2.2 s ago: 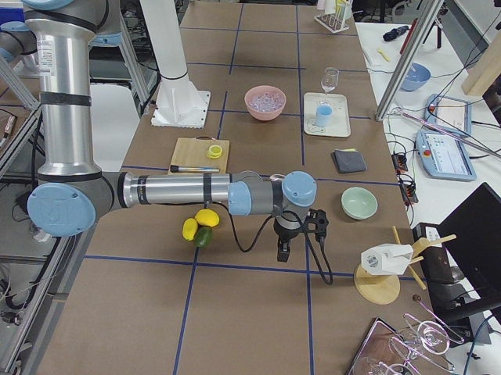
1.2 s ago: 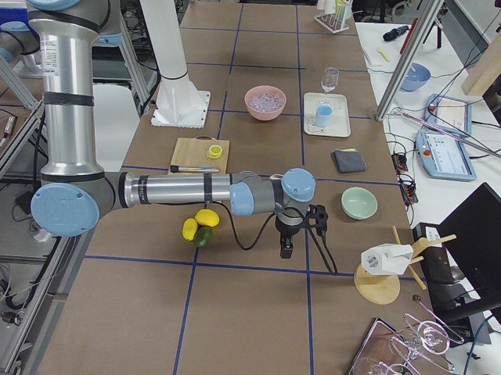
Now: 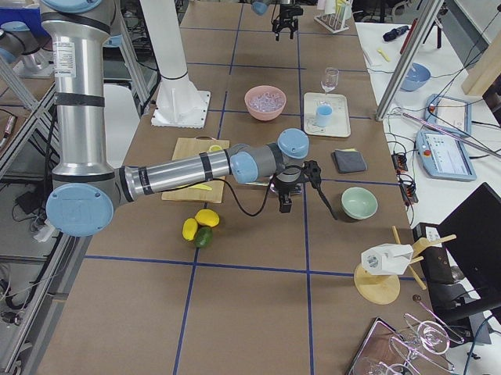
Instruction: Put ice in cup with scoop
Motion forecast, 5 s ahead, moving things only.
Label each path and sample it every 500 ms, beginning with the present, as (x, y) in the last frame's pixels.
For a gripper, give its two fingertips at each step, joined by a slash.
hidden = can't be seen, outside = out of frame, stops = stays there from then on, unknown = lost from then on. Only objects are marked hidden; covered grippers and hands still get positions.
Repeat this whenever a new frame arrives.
metal scoop: (280, 184) (280, 184) (280, 184) (280, 184) (280, 184) (280, 184) (281, 183) (281, 179) (282, 176) (278, 157) (275, 139)
robot's left gripper: (291, 37)/(278, 39) (283, 63)/(268, 62) (274, 82)/(258, 81) stops
robot's right gripper: (279, 189)/(283, 211) (273, 173)/(276, 194) (265, 169)/(267, 189) (259, 166)/(258, 184) (255, 166)/(252, 182) (252, 171)/(249, 187) (253, 176)/(250, 191) (253, 182)/(252, 188) (254, 170)/(255, 174) (255, 155)/(256, 158) (255, 146)/(259, 149)

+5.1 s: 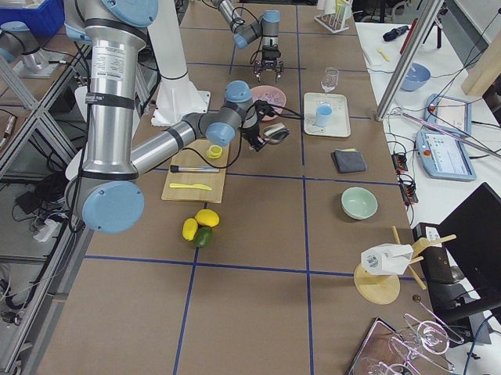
metal scoop: (274, 135) (273, 121) (271, 107) (268, 102) (265, 99) (263, 98) (261, 98) stops
robot's right gripper: (258, 143)/(262, 145) (265, 114)/(270, 115) (260, 110)/(265, 111) (255, 105)/(260, 106) (254, 102)/(259, 102) (252, 99)/(257, 100) (251, 98)/(255, 98) stops

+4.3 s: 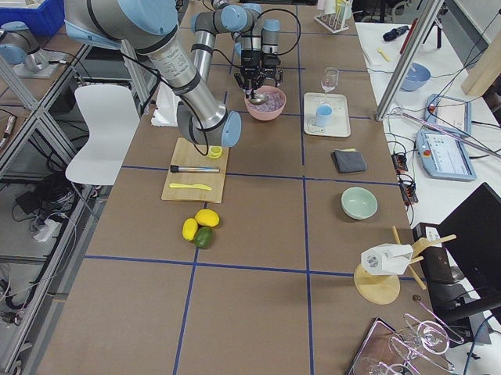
metal scoop: (258, 98) (258, 98) (259, 99) (260, 99) (262, 99) (263, 97) (264, 94) (266, 96) (267, 99) (269, 100) (273, 99)
robot's right gripper: (248, 99)/(252, 100) (247, 101)/(252, 101) (249, 100)/(254, 101) (251, 102)/(255, 102) (251, 108)/(255, 108) (250, 112)/(255, 112) (250, 116)/(254, 117) (250, 121)/(255, 121) (250, 126)/(255, 126) (251, 123)/(256, 124) (252, 122)/(257, 123)

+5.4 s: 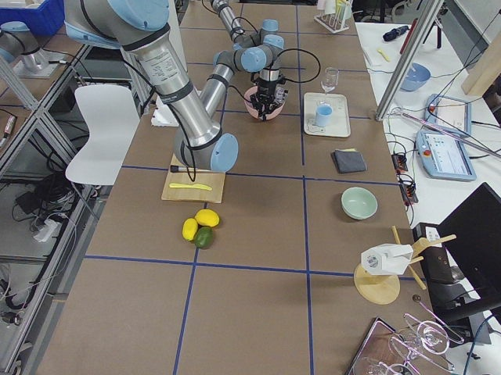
metal scoop: (276, 99) (290, 100) (305, 101) (316, 102) (317, 103) (318, 105) (317, 106) (316, 106) (317, 107) stops
robot's left gripper: (273, 92)/(257, 91) (274, 91)/(257, 91) (274, 91)/(258, 91) (274, 91)/(258, 91) (274, 91)/(258, 91) (273, 91)/(257, 91) (273, 92)/(257, 91) (273, 91)/(257, 91) (274, 90)/(258, 90) (285, 78)/(269, 80) (301, 60)/(287, 64)
robot's right gripper: (258, 119)/(262, 121) (268, 118)/(271, 120) (284, 113)/(286, 116) (289, 108)/(292, 110) (293, 106)/(296, 108) (296, 109)/(300, 111) (298, 112)/(302, 113) (298, 111)/(302, 112) (299, 111)/(304, 112) (301, 111)/(305, 112) (299, 116)/(303, 117)

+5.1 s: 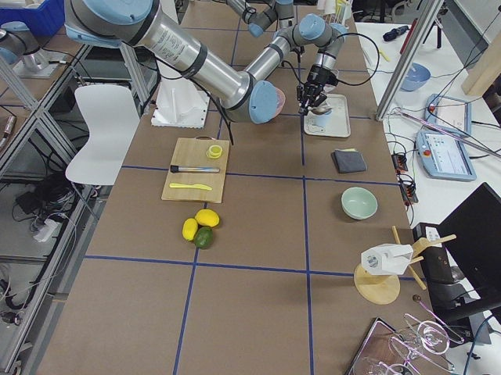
metal scoop: (319, 109) (318, 123) (316, 137) (300, 152) (286, 167) (285, 175) (285, 179) stops
robot's left gripper: (303, 56)/(289, 61) (305, 42)/(292, 50) (306, 23)/(296, 33) (303, 9)/(296, 18) (298, 4)/(293, 12) (299, 4)/(294, 11) (299, 4)/(294, 12) (298, 2)/(294, 10) outside outside outside
robot's right gripper: (299, 118)/(302, 120) (294, 131)/(296, 133) (278, 148)/(279, 151) (260, 161)/(260, 165) (254, 171)/(254, 175) (254, 179)/(254, 183) (252, 175)/(252, 182) (262, 161)/(260, 178) (290, 181)/(288, 202) (291, 219)/(292, 243) (291, 231)/(292, 257)

